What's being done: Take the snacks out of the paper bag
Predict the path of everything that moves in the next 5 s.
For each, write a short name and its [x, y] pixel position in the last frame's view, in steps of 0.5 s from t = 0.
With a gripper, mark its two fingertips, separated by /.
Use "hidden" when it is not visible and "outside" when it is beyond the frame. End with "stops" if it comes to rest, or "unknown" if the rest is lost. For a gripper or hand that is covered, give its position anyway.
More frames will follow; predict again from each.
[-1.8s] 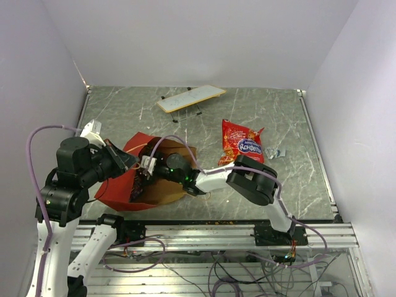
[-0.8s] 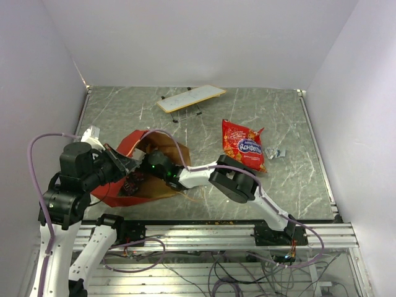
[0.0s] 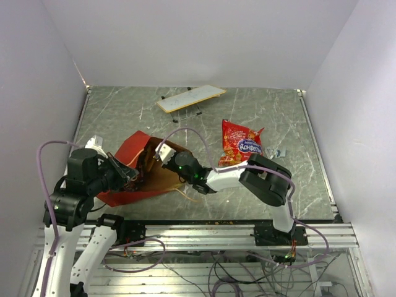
red paper bag: [144, 170] [145, 168] [147, 170] [145, 175] [142, 178] [140, 171] [143, 170] [149, 166] [149, 165] [147, 165] [147, 168]
purple M&M's packet: [136, 178] hidden hidden hidden hidden [123, 185] hidden hidden hidden [129, 178] [137, 176]
dark purple candy packet: [129, 185] hidden hidden hidden hidden [116, 189] [116, 189] hidden hidden [120, 180] [123, 180]
robot's left gripper: [137, 171]/[137, 171] [142, 162]/[142, 162] [139, 167]/[139, 167] [131, 173]/[131, 173] [135, 163]/[135, 163] [135, 164]/[135, 164] [140, 172]/[140, 172] [143, 167]/[143, 167] [146, 159]/[146, 159] [147, 159]/[147, 159] [145, 162]/[145, 162]
robot's right gripper: [166, 153]/[167, 152] [172, 154]/[172, 154] [144, 185]/[144, 185] [135, 186]/[137, 181] [134, 176]/[147, 158] [132, 172]/[142, 156] [147, 157]/[153, 151] [150, 160]/[160, 149] [138, 159]/[154, 147] [146, 155]/[151, 151] [151, 157]/[152, 156]

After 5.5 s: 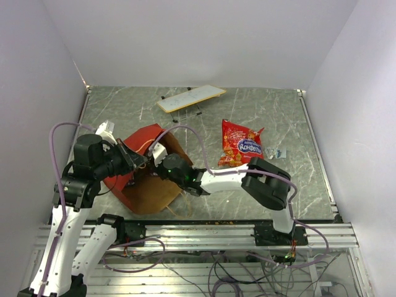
purple M&M's packet: [150, 172] [162, 175] [159, 179] [152, 181] [147, 179] [144, 177] [144, 177] [138, 179] [138, 179] [155, 182] [190, 172]
robot's left gripper: [146, 158]/[146, 158] [146, 157]/[146, 157] [147, 157]/[147, 157] [145, 154]/[145, 154] [146, 156]/[146, 156] [145, 149]/[145, 149] [145, 151]/[145, 151] [144, 152]/[144, 152] [143, 151]/[143, 151] [144, 147]/[144, 147] [146, 147]/[146, 147]
robot's right gripper: [152, 164]/[153, 163] [162, 168]/[162, 167] [166, 176]/[166, 175] [151, 176]/[161, 167] [146, 186]/[158, 173] [151, 188]/[161, 174] [143, 186]/[152, 172] [137, 179]/[147, 165] [140, 173]/[141, 171] [148, 172]/[148, 172] [168, 177]/[169, 176]

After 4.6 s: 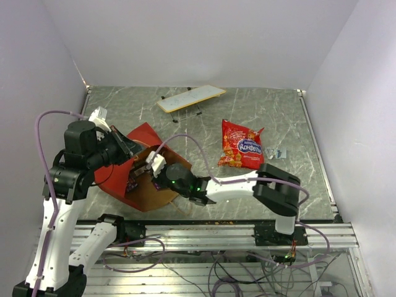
purple M&M's packet: [160, 182] [198, 169] [236, 156] hidden hidden [281, 167] stops
dark purple candy packet: [131, 184] [131, 184] [131, 184] [131, 184] [131, 184] [130, 184] [129, 185] [132, 186] [136, 188] stops
robot's left gripper: [144, 146]/[144, 146] [146, 148]/[146, 148] [146, 148]/[146, 148] [144, 145]/[144, 145] [145, 146]/[145, 146] [145, 151]/[145, 151] [146, 150]/[146, 150] [150, 147]/[150, 147] stops
robot's right gripper: [149, 171]/[149, 170] [178, 174]/[178, 173] [235, 139]/[235, 139] [289, 153]/[289, 153] [293, 158]/[293, 158] [280, 150]/[292, 155] [252, 156]/[264, 163] [227, 147]/[244, 152] [171, 183]/[193, 174] [159, 193]/[177, 176] [153, 186]/[171, 172]

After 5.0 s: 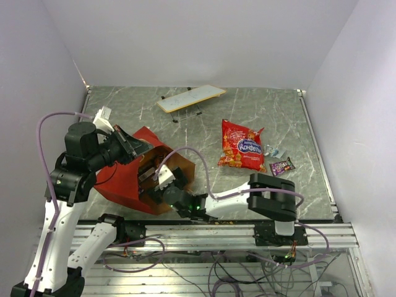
red paper bag: [145, 173] [146, 180] [147, 187] [148, 187] stops
yellow M&M's packet: [160, 168] hidden hidden hidden hidden hidden [182, 186] [198, 161] hidden hidden hidden
brown and white snack bar: [147, 173] [148, 181] [151, 188] [153, 187] [156, 185] stops
dark purple candy packet: [137, 189] [139, 197] [141, 204] [142, 204] stops
robot's left gripper: [152, 146]/[152, 146] [145, 152]/[145, 152] [147, 154]/[147, 154] [150, 149]/[150, 149] [151, 154]/[151, 154] [151, 153]/[151, 153] [150, 153]/[150, 153] stops
robot's right gripper: [153, 186]/[171, 172] [153, 176]/[168, 163] [160, 182]/[175, 170] [169, 186]/[178, 178] [171, 183]/[175, 180] [174, 191]/[177, 187] [187, 194]/[189, 190] [200, 174]/[202, 170] [224, 140]/[229, 139] [279, 153]/[282, 156] [284, 176]/[286, 179]

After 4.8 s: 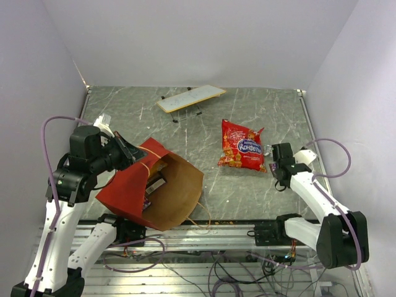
red paper bag: [150, 186] [150, 186] [150, 186] [150, 186] [150, 186] [148, 185] [148, 185] [148, 183] [148, 174] [146, 186] [146, 187]
dark purple candy packet: [144, 204] [144, 204] [144, 204] [144, 204] [144, 203] [143, 203] [143, 203] [144, 200] [146, 191] [139, 201] [141, 201]
robot's left gripper: [147, 153]/[147, 153] [148, 153]/[148, 153] [149, 155]/[149, 155] [147, 157]/[147, 157] [143, 158]/[143, 158] [140, 159]/[140, 159] [139, 159]/[139, 159] [142, 153]/[142, 153] [138, 148]/[138, 148] [134, 164]/[134, 164] [138, 165]/[138, 165]
robot's right gripper: [284, 174]/[287, 177] [277, 170]/[287, 178] [260, 153]/[272, 160] [212, 160]/[223, 160] [178, 204]/[181, 183] [169, 204]/[163, 187] [157, 194]/[152, 178] [154, 175]/[154, 159] [156, 172]/[158, 157] [149, 198]/[147, 181] [161, 195]/[157, 180]

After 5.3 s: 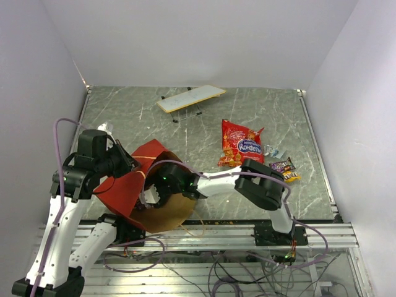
brown and white snack bar: hidden hidden hidden hidden [192, 163] hidden [278, 169] [276, 173] [275, 173] stops
robot's left gripper: [140, 164]/[140, 164] [141, 164]/[141, 164] [142, 160]/[142, 160] [143, 157]/[143, 157] [144, 156]/[144, 156] [143, 154]/[143, 154] [144, 154]/[144, 154] [145, 155]/[145, 155] [149, 156]/[149, 156] [151, 158]/[151, 158] [152, 161]/[152, 161]
robot's right gripper: [152, 194]/[147, 181] [150, 188]/[148, 184] [155, 185]/[155, 183] [166, 186]/[166, 185] [191, 166]/[191, 165] [237, 129]/[239, 129] [282, 155]/[283, 155] [280, 167]/[280, 168] [277, 163]/[279, 164] [269, 154]/[286, 166] [219, 159]/[241, 158]

